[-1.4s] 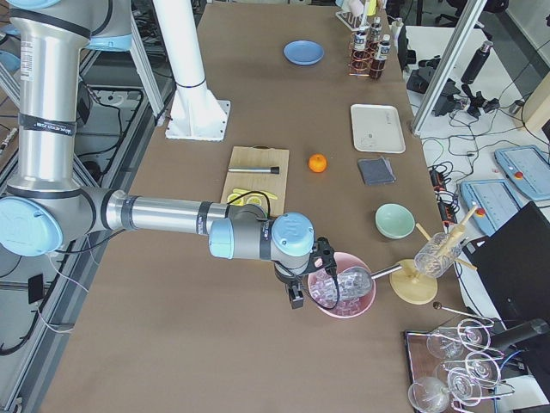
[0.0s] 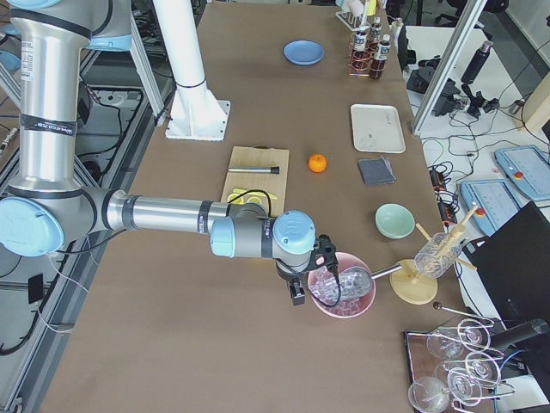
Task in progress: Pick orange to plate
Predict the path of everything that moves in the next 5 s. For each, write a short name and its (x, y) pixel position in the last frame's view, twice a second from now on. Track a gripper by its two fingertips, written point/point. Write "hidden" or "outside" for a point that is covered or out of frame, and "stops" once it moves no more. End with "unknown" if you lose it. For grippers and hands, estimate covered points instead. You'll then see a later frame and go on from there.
blue plate: (303, 52) (303, 52) (303, 52) (303, 52) (303, 52) (303, 52) (304, 53) (306, 56) (312, 66) (307, 94) (289, 114)
left gripper (near arm): (299, 305)/(299, 297) (302, 295)/(302, 288) (305, 286)/(304, 279) (307, 278)/(306, 271) (308, 273)/(307, 267) (309, 268)/(308, 262) (311, 264)/(309, 258) (316, 255)/(314, 249) (331, 213)/(331, 208) (325, 178)/(325, 173) (322, 169)/(321, 164)
right gripper (far arm): outside outside outside (301, 12)/(301, 9) (303, 24)/(303, 22) (306, 37)/(306, 34) (308, 46)/(308, 43) (308, 47)/(308, 46) (311, 55)/(311, 53) (304, 83)/(304, 81) (287, 101)/(287, 99)

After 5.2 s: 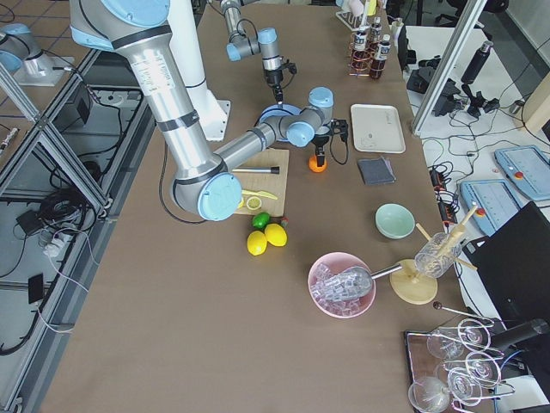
orange: (317, 163) (317, 163) (317, 161) (318, 146) (296, 124) (282, 122) (279, 122) stops
left gripper (near arm): (321, 166)/(320, 160) (320, 168)/(319, 160) (319, 168)/(318, 160) (318, 153)/(318, 144) (294, 131)/(299, 124) (279, 129)/(285, 121) (291, 148)/(296, 141) (310, 171)/(314, 165) (327, 199)/(330, 194) (329, 284)/(332, 276) (325, 300)/(328, 292)
right gripper (far arm): (280, 108)/(280, 107) (280, 111)/(280, 108) (280, 111)/(280, 108) (289, 97)/(289, 93) (303, 73)/(302, 70) (306, 68)/(305, 65) (310, 54)/(310, 51) (315, 37)/(315, 33) (320, 21)/(320, 17) outside outside

